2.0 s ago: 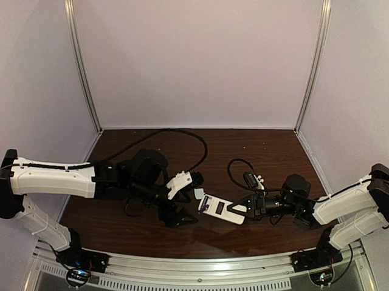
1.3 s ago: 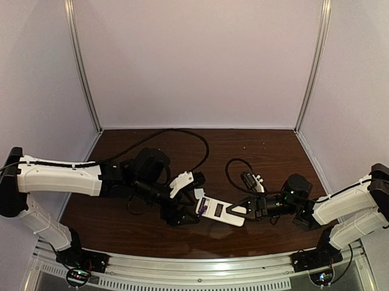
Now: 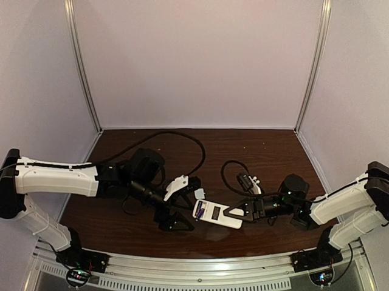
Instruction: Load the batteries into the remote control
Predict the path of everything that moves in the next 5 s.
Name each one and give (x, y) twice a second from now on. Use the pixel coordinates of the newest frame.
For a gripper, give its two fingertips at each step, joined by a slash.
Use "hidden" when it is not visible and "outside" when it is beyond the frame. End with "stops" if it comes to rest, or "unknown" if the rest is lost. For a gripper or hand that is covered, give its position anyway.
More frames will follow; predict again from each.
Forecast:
robot's left gripper: (193, 209)/(193, 229) (197, 211)/(197, 229) (200, 211)/(200, 224) (200, 209)/(200, 225) (199, 203)/(197, 224) (200, 207)/(199, 224) (202, 212)/(200, 224) (202, 216)/(201, 224) (203, 218)/(202, 224) (203, 214)/(202, 222) (203, 215)/(202, 221)

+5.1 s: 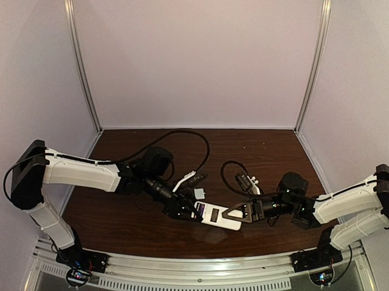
white remote control: (217, 215) (218, 215) (218, 215) (218, 214) (220, 215) (220, 217) (221, 218) (222, 219) (222, 220) (222, 219) (229, 201)
purple battery: (201, 210) (202, 209) (202, 212) (203, 211) (204, 212) (205, 213) (206, 214) (206, 216) (206, 219) hidden (213, 207)
purple battery: (198, 210) (199, 209) (199, 211) (199, 210) (201, 211) (201, 212) (202, 214) (202, 215) (202, 218) hidden (209, 209)
robot's left gripper: (203, 214)/(201, 219) (204, 214)/(204, 216) (206, 210)/(206, 211) (204, 205)/(204, 210) (203, 203)/(204, 209) (204, 209)/(205, 217) (206, 212)/(207, 219) (193, 179)/(197, 208) (212, 199)/(210, 232) (211, 209)/(209, 227) (215, 197)/(220, 214)
robot's right gripper: (222, 216)/(222, 216) (223, 215)/(223, 215) (223, 215)/(223, 216) (224, 214)/(224, 214) (225, 215)/(225, 215) (226, 216)/(226, 216) (227, 218)/(226, 218) (228, 218)/(228, 218) (228, 219)/(227, 219) (228, 218)/(227, 219) (235, 196)/(234, 198)

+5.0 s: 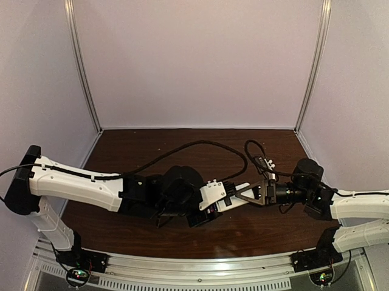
white remote control: (229, 199) (233, 190) (246, 183) (246, 194) (246, 196) (244, 202) (233, 204) (222, 201) (220, 198) (219, 194) (226, 191)
white battery cover: hidden hidden (199, 193) (199, 193) (199, 193) (196, 193) hidden (197, 172) (204, 180) hidden (195, 195)
purple battery: (213, 207) (218, 203) (233, 189) (233, 201) (234, 203) (232, 210) (221, 213) (211, 210) hidden hidden (214, 196)
purple battery: (209, 209) (215, 204) (230, 190) (230, 202) (231, 205) (229, 212) (219, 215) (208, 212) hidden hidden (212, 198)
robot's left gripper: (215, 196)/(221, 213) (217, 190)/(226, 205) (187, 165)/(206, 177) (188, 186)/(196, 188) (193, 190)/(198, 192) (191, 187)/(191, 187) (190, 169)/(190, 169) (189, 170)/(189, 170) (201, 182)/(202, 183) (203, 186)/(208, 193) (174, 170)/(188, 180)
robot's right gripper: (235, 195)/(234, 197) (236, 188)/(236, 189) (251, 181)/(251, 182) (250, 191)/(250, 193) (250, 193)/(251, 194) (247, 198)/(248, 200) (234, 203)/(234, 205) (224, 198)/(224, 201) (219, 192)/(219, 196) (218, 190)/(218, 193) (233, 183)/(233, 186)

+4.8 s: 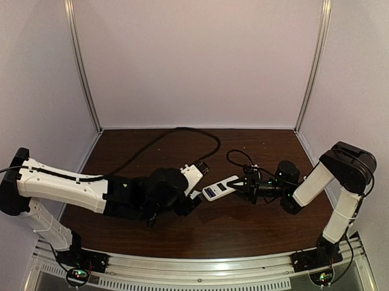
white remote control: (222, 188) (232, 198) (233, 208) (235, 211) (238, 212) stops
white battery cover: (195, 194) (196, 196) (196, 196) (196, 196) (195, 196) (197, 197) hidden (219, 172) (218, 170) (216, 168) (215, 168)
purple battery: (211, 192) (221, 205) (223, 216) (225, 218) (228, 217) stops
purple battery: (208, 193) (219, 207) (221, 217) (222, 220) (225, 219) stops
robot's left gripper: (184, 176)/(200, 193) (182, 187)/(192, 193) (191, 184)/(204, 191) (184, 182)/(197, 188) (190, 187)/(200, 192) (197, 192)/(203, 196) (201, 195)/(201, 196) (218, 171)/(218, 171) (211, 169)/(211, 169) (208, 165)/(208, 165) (206, 165)/(204, 166)
robot's right gripper: (227, 184)/(227, 187) (237, 191)/(238, 193) (236, 206)/(237, 208) (236, 206)/(242, 211) (240, 202)/(253, 208) (249, 203)/(265, 207) (252, 188)/(268, 190) (251, 166)/(256, 164) (246, 168)/(238, 159) (228, 173)/(221, 164) (216, 173)/(216, 173)

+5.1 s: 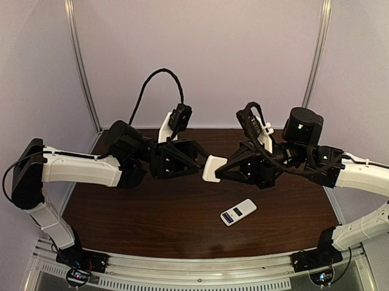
white remote control: (238, 212) (238, 212) (238, 212) (238, 212) (238, 212) (238, 212) (238, 212) (238, 212) (238, 213) (233, 214) (223, 217)
white battery cover: (215, 169) (221, 176) (219, 189) (218, 200) (219, 205) (214, 203) (222, 225) (235, 234) (235, 228) (218, 222) (200, 213)
purple battery: (229, 217) (229, 217) (229, 217) (229, 217) (229, 217) (229, 217) hidden hidden hidden hidden (211, 220)
purple battery: (226, 218) (226, 218) (226, 218) (226, 218) (226, 218) (226, 218) hidden hidden hidden hidden (208, 220)
robot's left gripper: (214, 163)/(198, 169) (190, 130)/(192, 156) (207, 185)/(207, 218) (215, 185)/(214, 212) (220, 192)/(218, 213) (216, 193)/(215, 210) (219, 216)/(220, 231) (237, 231)/(238, 244) (232, 223)/(236, 234) (215, 223)/(219, 235) (191, 207)/(196, 219)
robot's right gripper: (215, 174)/(215, 173) (221, 178)/(221, 178) (219, 195)/(219, 195) (219, 201)/(219, 201) (221, 206)/(221, 206) (230, 191)/(231, 194) (255, 191)/(264, 193) (252, 197)/(261, 199) (249, 202)/(255, 205) (245, 205)/(251, 207) (229, 210)/(235, 211)

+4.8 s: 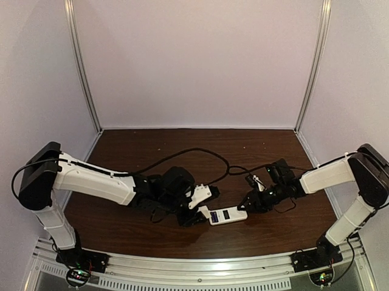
white remote control: (228, 216) (218, 219) (217, 220) (217, 220) (217, 220) (217, 220) (217, 220) (217, 220) (216, 220) stops
white battery cover: (204, 212) (195, 213) (200, 219) (202, 222) (203, 224) (203, 224) (203, 224) (203, 224) (202, 223) stops
purple battery: (216, 217) (206, 223) (205, 224) hidden hidden hidden hidden hidden hidden hidden hidden
purple battery: (213, 218) (203, 224) (202, 225) hidden hidden hidden hidden hidden hidden hidden hidden
robot's left gripper: (201, 209)/(206, 220) (188, 210)/(192, 222) (197, 213)/(200, 225) (199, 217)/(202, 229) (200, 218)/(203, 230) (200, 218)/(204, 230) (200, 218)/(205, 232) (198, 213)/(205, 233) (190, 206)/(199, 217) (189, 215)/(197, 220) (193, 213)/(198, 216)
robot's right gripper: (237, 208)/(243, 210) (226, 208)/(231, 210) (231, 205)/(237, 209) (232, 209)/(237, 212) (232, 210)/(236, 213) (232, 212)/(235, 215) (232, 212)/(235, 215) (231, 212)/(235, 215) (232, 213)/(236, 216) (233, 222)/(236, 224) (232, 222)/(235, 225)

